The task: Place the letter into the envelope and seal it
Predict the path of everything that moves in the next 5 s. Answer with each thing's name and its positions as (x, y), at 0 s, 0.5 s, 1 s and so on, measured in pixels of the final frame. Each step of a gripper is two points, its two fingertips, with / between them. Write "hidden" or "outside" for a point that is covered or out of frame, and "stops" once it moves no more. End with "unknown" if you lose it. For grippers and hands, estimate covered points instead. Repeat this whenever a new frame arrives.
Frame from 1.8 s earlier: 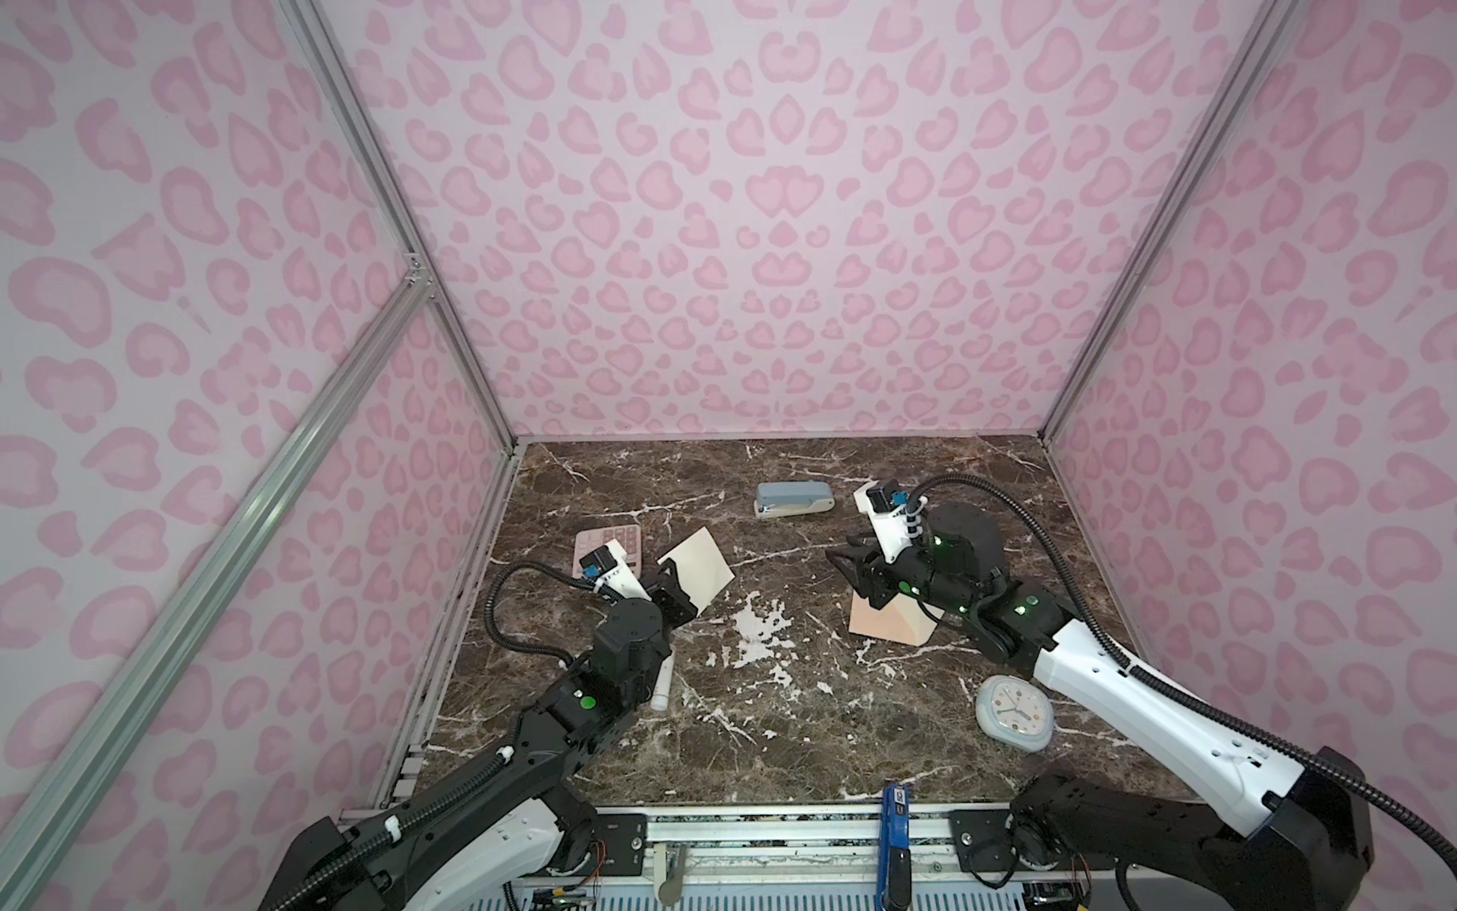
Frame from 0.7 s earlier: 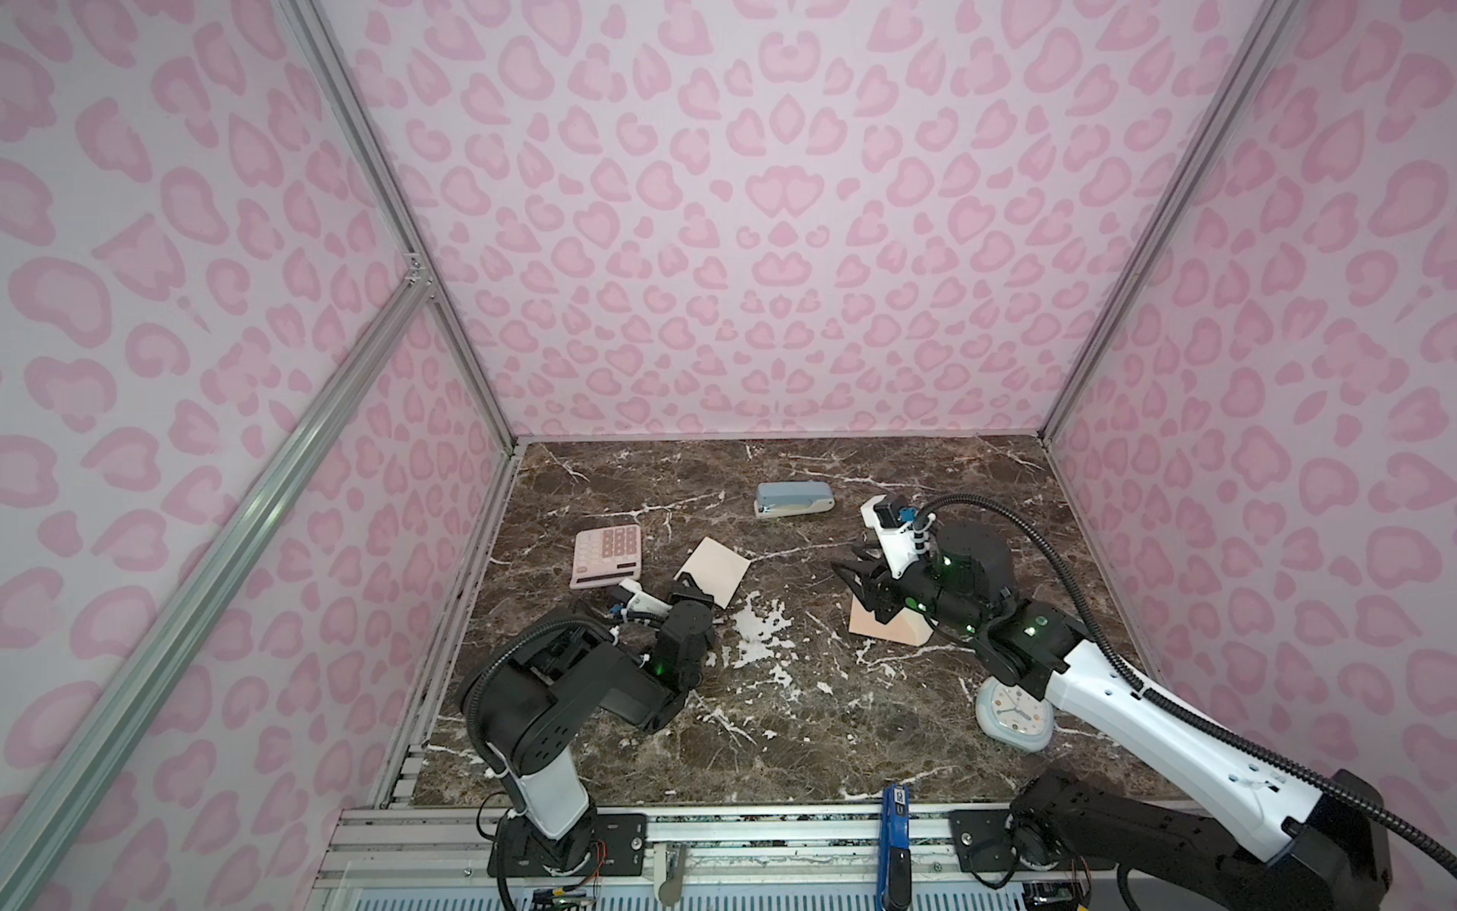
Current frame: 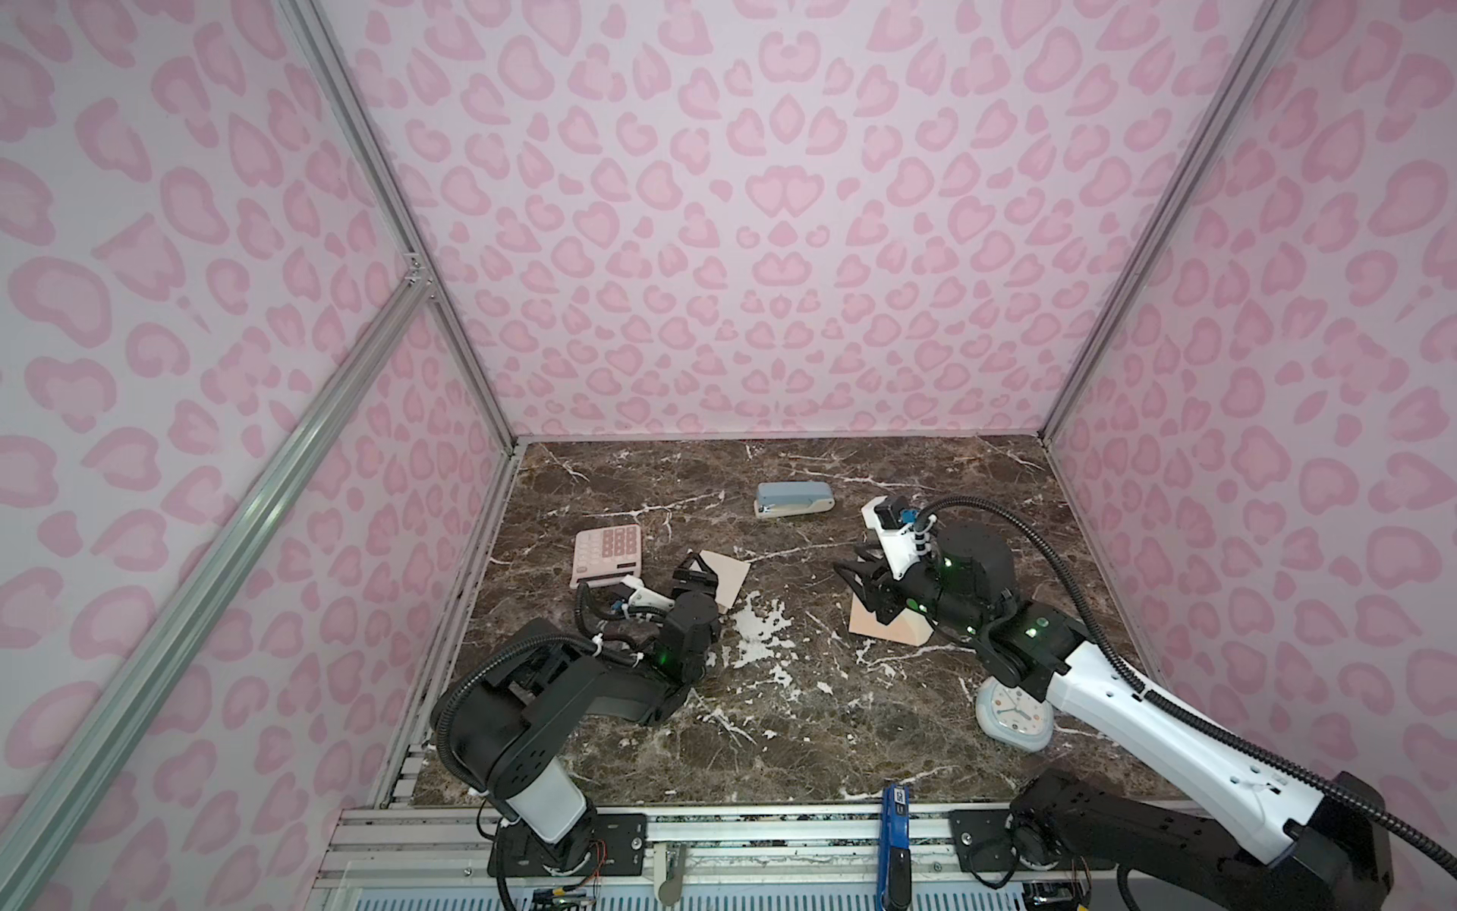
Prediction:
robot's left gripper: (685, 586)/(696, 554) (678, 594)/(693, 555) (674, 607)/(694, 560) (695, 602)/(718, 556) (689, 602)/(723, 560) (673, 602)/(715, 564) (667, 581)/(717, 553) (718, 574)/(765, 567) (746, 571)/(790, 572) stops
robot's right gripper: (834, 564)/(853, 549) (836, 563)/(855, 548) (835, 564)/(854, 548) (836, 562)/(855, 547) (830, 561)/(849, 546) (834, 560)/(854, 546) (882, 549)/(905, 545) (935, 564)/(957, 571) (934, 592)/(955, 603) (933, 605)/(942, 611) (928, 604)/(929, 604)

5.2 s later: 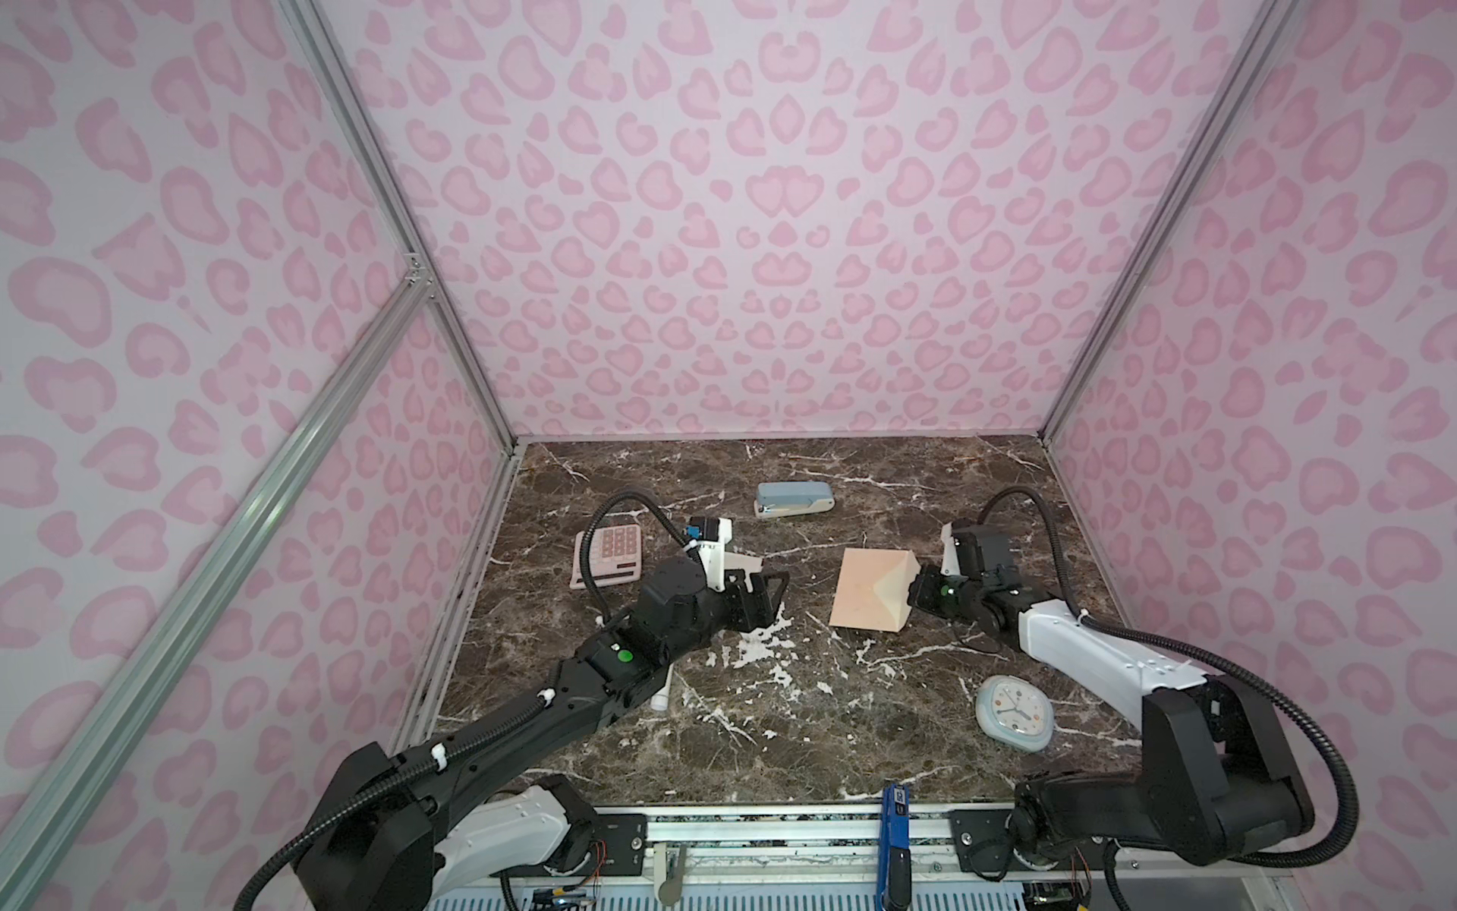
peach envelope: (877, 590) (837, 621) (809, 646) (811, 653) stops
robot's left gripper: (745, 572)/(788, 576) (696, 589)/(743, 590) (679, 596)/(729, 596) (677, 597)/(727, 596) (674, 598)/(725, 597) (674, 596)/(724, 594) (654, 594)/(704, 589) (644, 614)/(692, 607) stops
robot's right gripper: (910, 588)/(910, 589) (850, 608)/(850, 608) (847, 641)/(847, 641) (847, 650)/(848, 650) (841, 643)/(862, 645) (855, 606)/(882, 607) (804, 581)/(826, 585) (753, 589)/(771, 594) (740, 591)/(756, 596) stops

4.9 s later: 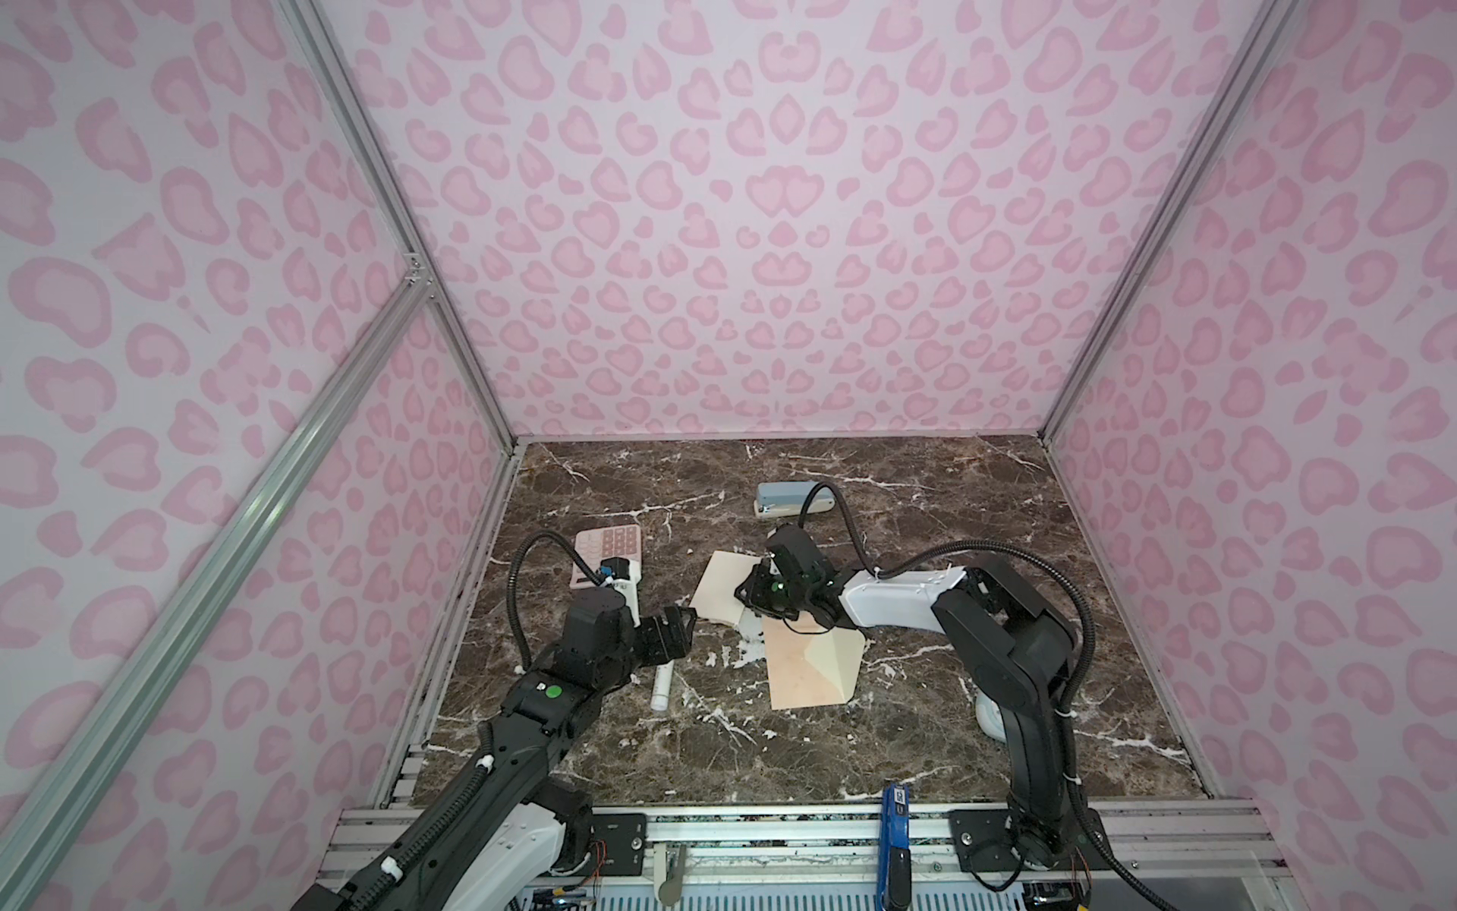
cream folded letter: (728, 588) (724, 585) (742, 563) (748, 546) (760, 547) (755, 552) stops
robot's left gripper: (647, 620)/(694, 612) (648, 620)/(694, 612) (647, 609)/(695, 601) (659, 591)/(701, 583) (701, 561)/(727, 558) (722, 547)/(736, 545) (739, 542)/(745, 541) stops
robot's right gripper: (736, 593)/(746, 597) (739, 592)/(739, 592) (734, 565)/(735, 565) (751, 547)/(751, 547) (771, 553)/(772, 553) (770, 561)/(770, 561) (768, 562)/(768, 563) (781, 567)/(783, 567) (788, 578)/(806, 570) (759, 567)/(771, 560) (737, 575)/(741, 571)

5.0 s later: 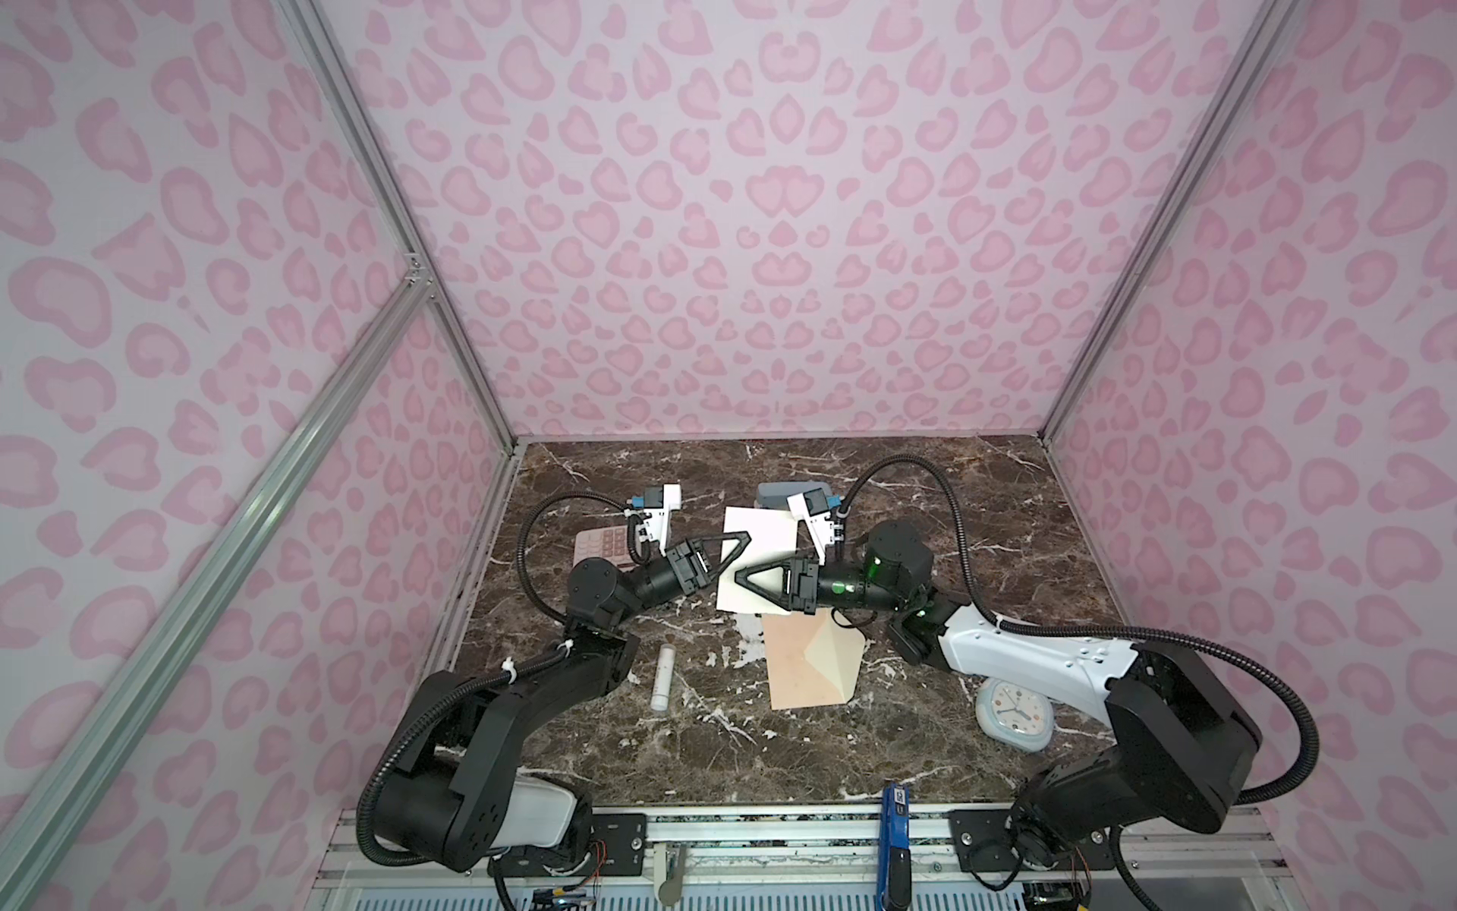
cream folded letter: (758, 560) (758, 560) (765, 560) (836, 578) (865, 616) (862, 633) (861, 643) (863, 649) (863, 654) (865, 661) (858, 674)
robot's left gripper: (749, 538)/(749, 538) (748, 539)/(749, 539) (742, 539)/(747, 542) (714, 557)/(743, 556) (740, 619)/(771, 618) (766, 643)/(794, 640) (775, 655)/(798, 653) (781, 661)/(798, 658) stops
robot's right gripper: (737, 575)/(741, 571) (737, 573)/(738, 573) (747, 571)/(747, 571) (821, 590)/(821, 590) (849, 630)/(850, 630) (845, 647)/(845, 647) (850, 656)/(850, 656) (852, 659)/(852, 658) (851, 667)/(852, 666) (855, 669)/(855, 669) (853, 686)/(854, 685)

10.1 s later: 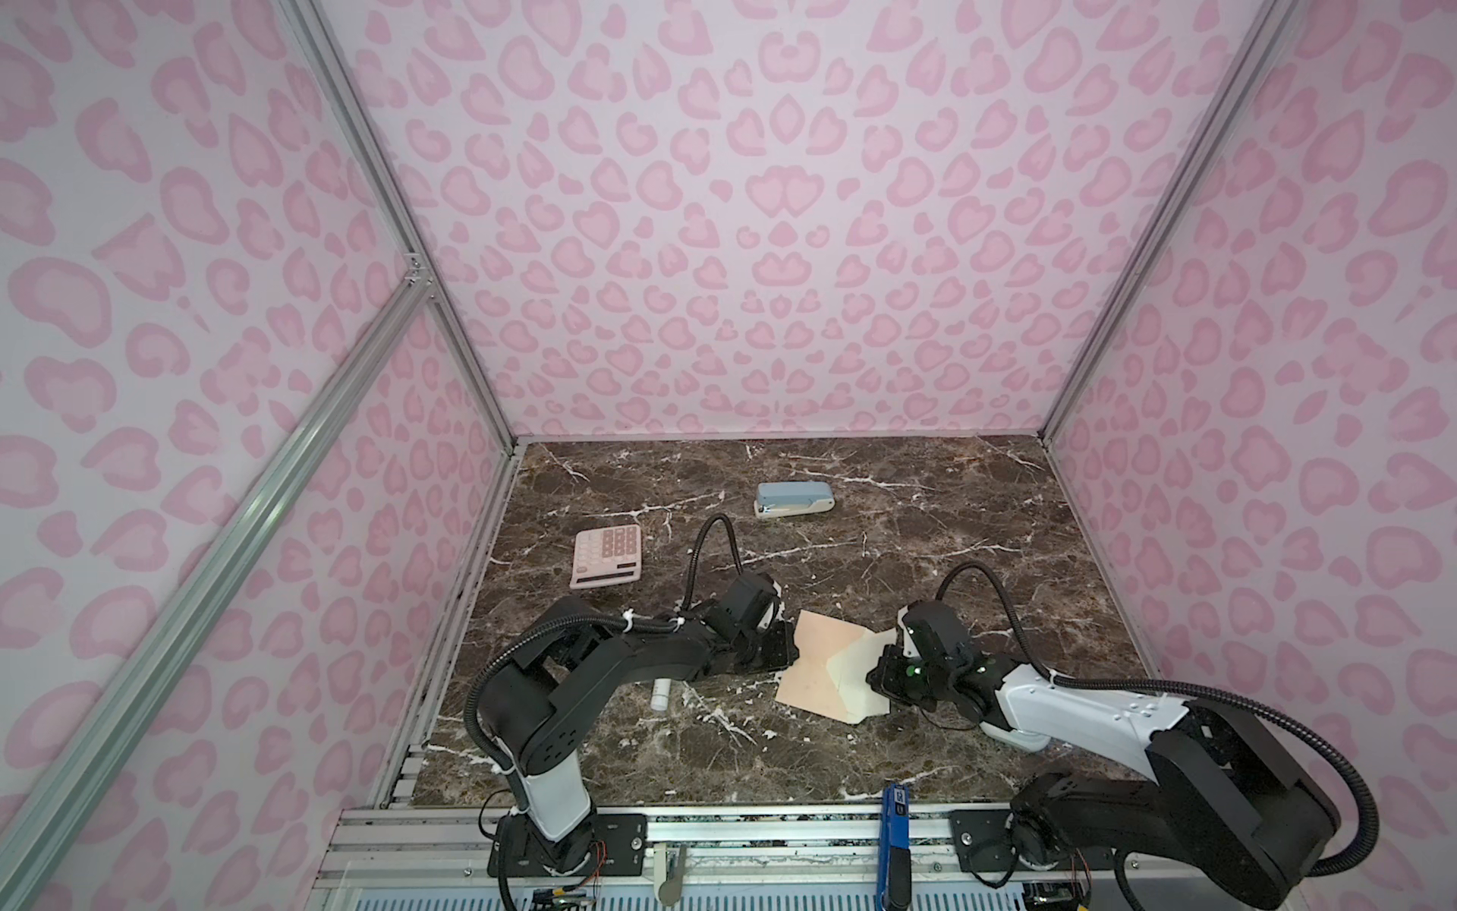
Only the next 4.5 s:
cream folded letter: (856, 674) (845, 672) (838, 671) stops
robot's right gripper: (867, 679)/(868, 679) (856, 676)/(856, 676) (844, 672)/(845, 673) (835, 660)/(855, 668) (851, 669)/(872, 676) (846, 669)/(864, 675) (839, 667)/(859, 674) (829, 666)/(851, 674) (825, 668)/(848, 677) (836, 675)/(862, 685)

